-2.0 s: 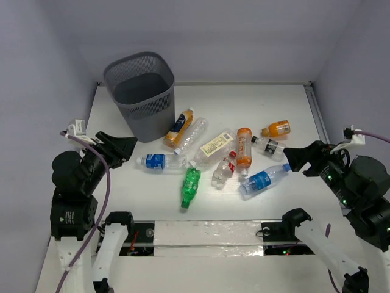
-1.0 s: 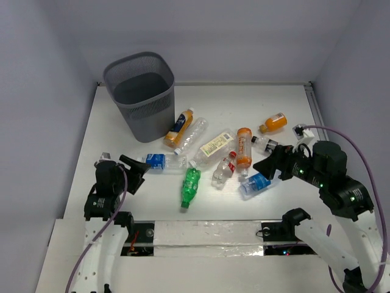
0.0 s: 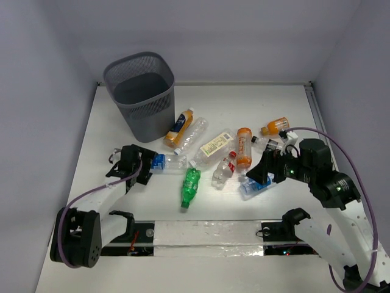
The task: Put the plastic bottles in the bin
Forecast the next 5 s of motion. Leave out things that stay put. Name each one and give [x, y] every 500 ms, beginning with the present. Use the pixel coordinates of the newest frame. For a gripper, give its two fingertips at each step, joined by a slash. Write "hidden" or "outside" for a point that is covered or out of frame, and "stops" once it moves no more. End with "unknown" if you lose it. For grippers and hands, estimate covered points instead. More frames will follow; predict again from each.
blue-label bottle with white cap: [162, 162] [162, 164] [154, 151] [116, 87] [125, 79] [138, 102] [142, 114] stops
green bottle: [190, 187] [190, 187] [190, 187] [190, 187] [189, 187] [188, 183] [179, 149] [152, 72] hidden hidden hidden
left gripper: [157, 153]/[151, 175] [156, 155]/[148, 177] [142, 139]/[135, 156] [107, 74]/[105, 96] [125, 62]/[112, 81] [144, 69]/[103, 80] [141, 91]/[111, 100] [144, 124]/[141, 133] [158, 135]/[157, 138] [203, 146]/[200, 153] [208, 136]/[225, 152]
right gripper: [247, 176]/[246, 173] [235, 182]/[229, 178] [216, 182]/[201, 179] [202, 182]/[188, 180] [198, 181]/[184, 180] [195, 177]/[182, 174] [185, 145]/[173, 138] [158, 66]/[146, 53] [164, 67]/[162, 63] [237, 138]/[236, 135] [266, 175]/[258, 163]

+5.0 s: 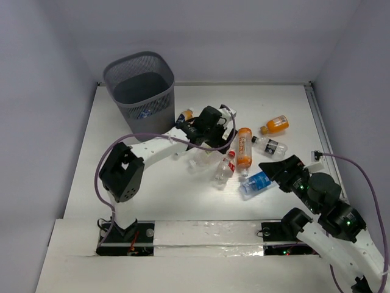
large clear bottle with cream label: [214, 150] [213, 149] [209, 130] [192, 87] [134, 48] [133, 64] [149, 100] stops
tall orange-label bottle: [244, 151] [244, 151] [243, 151] [243, 151] [242, 151] [241, 143] [240, 102] [180, 64] [152, 73] [151, 91] [151, 95]
left gripper: [208, 136]/[227, 151] [207, 137]/[224, 153] [202, 121]/[216, 135] [181, 81]/[196, 94] [121, 51]/[140, 52] [120, 63]/[139, 61] [129, 82]/[149, 78] [173, 143]/[177, 145] [188, 167]/[190, 170] [203, 165]/[211, 170] [211, 162]/[225, 171]
right gripper: [268, 177]/[259, 165] [265, 183]/[256, 173] [258, 168]/[248, 161] [254, 144]/[241, 141] [250, 149]/[234, 147] [248, 142]/[234, 141] [245, 106]/[232, 100] [185, 67]/[173, 57] [167, 71]/[156, 61] [197, 84]/[192, 77] [254, 147]/[240, 132]

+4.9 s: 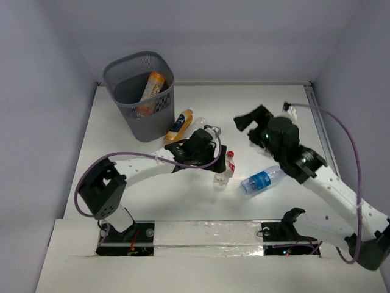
red-cap cola bottle: [224, 170] [224, 170] [219, 170] [211, 138] [175, 83] [136, 63] [127, 91] hidden hidden hidden hidden
blue-label bottle with blue cap: [264, 179] [264, 179] [264, 179] [262, 178] [262, 162] [240, 111] [181, 56] [140, 78] hidden hidden [132, 93]
left gripper: [210, 161]/[223, 170] [214, 166]/[232, 175] [210, 172]/[220, 180] [204, 144]/[214, 151] [171, 92]/[184, 97] [131, 73]/[145, 72] [111, 79]/[138, 74] [115, 102]/[143, 97] [165, 102]/[170, 104] [177, 113]/[185, 118] [181, 126]/[197, 133]
right gripper: [249, 134]/[235, 120] [268, 182]/[255, 167] [261, 188]/[249, 176] [257, 188]/[245, 176] [258, 176]/[247, 164] [239, 130]/[228, 124] [184, 78]/[173, 75] [152, 80]/[139, 68] [217, 81]/[211, 75] [248, 107]/[239, 104] [273, 136]/[259, 135]

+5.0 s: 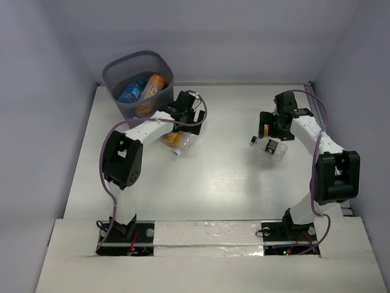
clear unlabelled bottle: [190, 136] [187, 138] [184, 145] [165, 128] [139, 96] [139, 74] [144, 83] hidden [144, 92] stops
small black-label bottle: [269, 147] [267, 147] [263, 147] [242, 130] [216, 105] [177, 68] [158, 78] [159, 89] stops
left gripper: [182, 127]/[197, 134] [182, 132]/[196, 138] [181, 140]/[194, 147] [158, 121]/[174, 123] [124, 84]/[147, 79] [105, 71]/[132, 62] [109, 87]/[133, 79] [167, 104]/[172, 105] [171, 132]/[186, 139] [171, 123]/[190, 137] [173, 125]/[190, 138]
right gripper: [274, 138]/[260, 137] [273, 149]/[258, 148] [268, 157]/[252, 157] [247, 143]/[232, 142] [220, 119]/[206, 118] [180, 85]/[168, 82] [162, 80]/[145, 71] [213, 78]/[207, 73] [278, 123]/[267, 111] [289, 129]/[279, 114] [287, 131]/[276, 117]

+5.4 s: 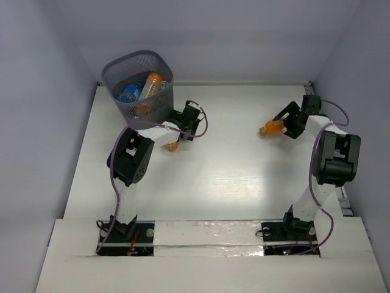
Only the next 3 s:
orange bottle with navy label: [180, 134] [182, 139] [183, 140] [148, 76] [138, 71] [141, 83] [140, 85]
small orange bottle: [274, 126] [274, 127] [271, 133] [237, 94] [172, 64] [127, 74] [117, 77]
left gripper: [174, 127]/[191, 140] [177, 138]/[190, 146] [178, 142]/[191, 147] [144, 87]/[159, 87] [115, 70]/[138, 64] [97, 66]/[124, 55] [113, 85]/[127, 74]
right gripper: [284, 132]/[273, 120] [283, 130]/[272, 120] [281, 134]/[269, 125] [249, 94]/[237, 85] [186, 65]/[174, 54] [168, 57]/[154, 44] [202, 78]/[195, 71]

